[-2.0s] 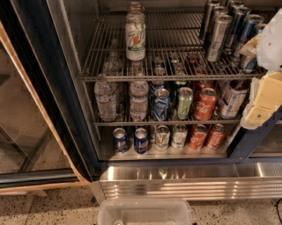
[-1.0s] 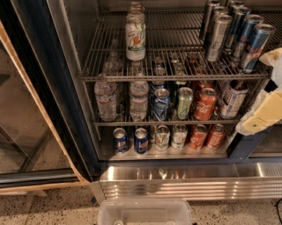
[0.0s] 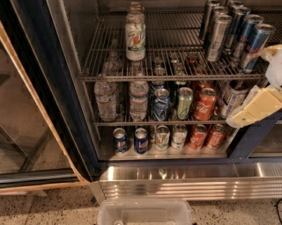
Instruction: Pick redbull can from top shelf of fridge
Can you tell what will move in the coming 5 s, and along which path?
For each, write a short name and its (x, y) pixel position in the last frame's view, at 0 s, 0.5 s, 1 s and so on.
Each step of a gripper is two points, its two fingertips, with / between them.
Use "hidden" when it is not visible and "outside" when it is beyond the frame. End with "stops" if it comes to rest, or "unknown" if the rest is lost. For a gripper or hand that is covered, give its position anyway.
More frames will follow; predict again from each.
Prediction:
robot gripper with yellow fingers: (228, 123)/(260, 54) (218, 122)/(266, 62) (213, 115)/(270, 63) (211, 109)/(273, 61) (211, 107)/(274, 61) (215, 94)/(280, 55) (229, 85)/(280, 51) (221, 83)/(280, 49) (219, 82)/(280, 48) (215, 78)/(280, 48) (217, 66)/(274, 45)

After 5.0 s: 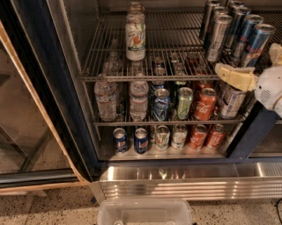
robot gripper with yellow fingers: (217, 66)/(274, 45) (218, 61)/(270, 42) (217, 60)/(275, 41) (217, 58)/(277, 39) (217, 56)/(277, 38) (217, 55)/(276, 36) (217, 53)/(277, 35) (219, 52)/(276, 36) (219, 50)/(275, 34) (219, 48)/(276, 32) (221, 48)/(277, 34)

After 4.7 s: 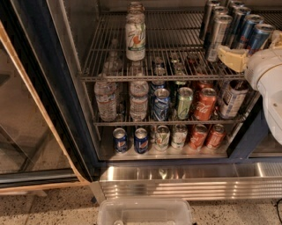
blue Red Bull can: (256, 48) (256, 48) (256, 48) (256, 48) (256, 48) (256, 48) (256, 48) (252, 48) (248, 47) stops
robot gripper with yellow fingers: (220, 47)/(277, 32) (221, 49)/(278, 36) (222, 48)/(278, 36) (223, 46)/(278, 35) (225, 44)/(278, 33) (227, 44)/(280, 34) (231, 44)/(276, 35) (236, 42)/(267, 36) (238, 41)/(261, 37) stops

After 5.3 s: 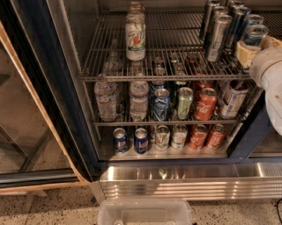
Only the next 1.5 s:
blue Red Bull can: (250, 49) (254, 48) (258, 46) (260, 45)
robot gripper with yellow fingers: (240, 43)/(264, 38) (243, 41)/(269, 36) (247, 39)/(275, 34) (249, 38)/(278, 33)

